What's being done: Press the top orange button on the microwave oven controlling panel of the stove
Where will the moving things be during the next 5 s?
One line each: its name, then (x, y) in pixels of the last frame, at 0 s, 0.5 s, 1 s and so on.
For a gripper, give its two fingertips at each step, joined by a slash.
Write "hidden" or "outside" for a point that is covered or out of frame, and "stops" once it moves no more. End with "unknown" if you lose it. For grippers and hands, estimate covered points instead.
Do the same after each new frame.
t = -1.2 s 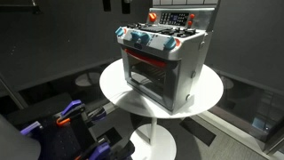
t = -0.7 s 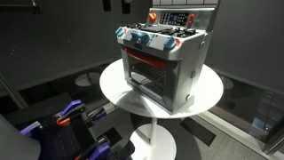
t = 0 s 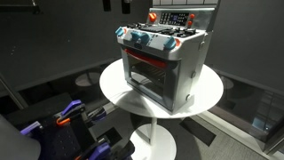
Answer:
black two-finger robot gripper: (107, 11)/(126, 13) (113, 8)/(132, 10) (121, 4)/(140, 5) outside (180, 4)/(197, 3) (182, 7)/(199, 7) (186, 11)/(201, 12) (189, 15)/(204, 17) (190, 16)/(206, 17) (192, 17)/(208, 18) (189, 16)/(205, 17)

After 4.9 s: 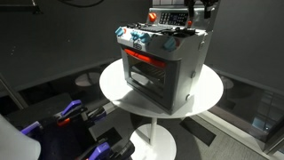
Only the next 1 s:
black two-finger robot gripper: (191, 17)/(207, 18) (171, 11)/(189, 12) (147, 9)/(168, 10)

